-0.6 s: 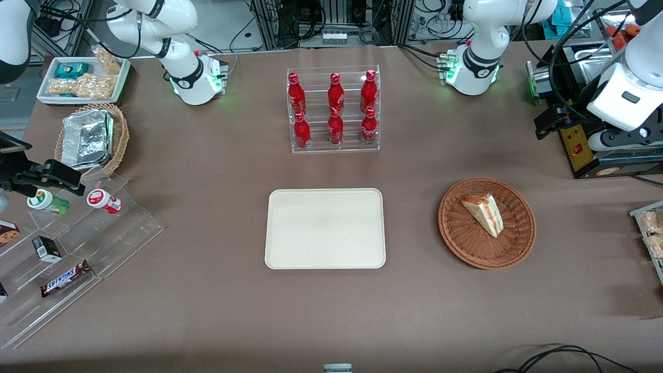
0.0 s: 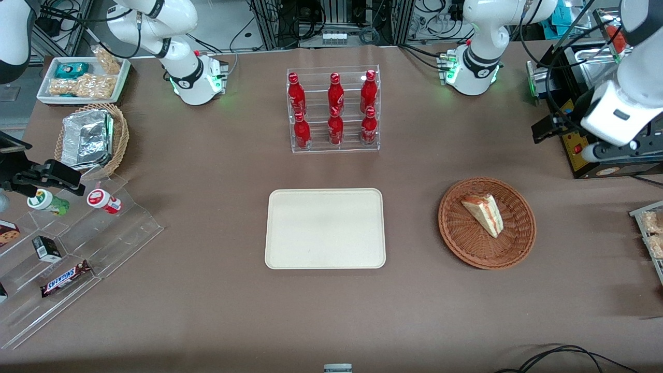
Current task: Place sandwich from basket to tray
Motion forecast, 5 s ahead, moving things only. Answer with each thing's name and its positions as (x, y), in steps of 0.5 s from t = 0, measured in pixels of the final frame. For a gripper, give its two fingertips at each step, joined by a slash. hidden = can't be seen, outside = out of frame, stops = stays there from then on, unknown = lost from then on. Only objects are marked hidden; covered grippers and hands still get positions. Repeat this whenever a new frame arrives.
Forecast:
triangular sandwich: (484, 213) (484, 213) (484, 213) (484, 213) (484, 213) (484, 213) (485, 213) (480, 218) (458, 219) (392, 208) (350, 212)
gripper: (537, 140)/(578, 133) (524, 179)/(556, 164) (501, 203)/(524, 185) (493, 210)/(513, 192) (482, 211)/(503, 193) (475, 212)/(495, 195) (477, 211)/(491, 196) (492, 216)/(495, 211) (458, 212)/(461, 208) (388, 191)/(392, 189) (344, 203)/(356, 200)

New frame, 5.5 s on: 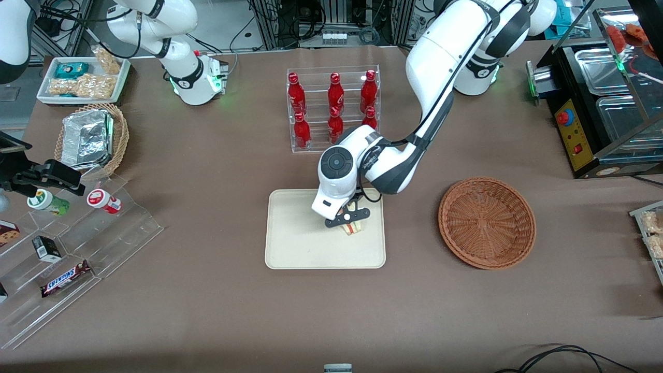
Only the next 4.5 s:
gripper: (334, 207)/(348, 203) (334, 208)/(350, 204) (329, 209)/(356, 201) (345, 206)/(372, 197) (412, 178)/(446, 167) (498, 127)/(539, 117) (527, 114)/(569, 107) (535, 116)/(578, 107) (538, 113)/(582, 104) (539, 123)/(583, 116)

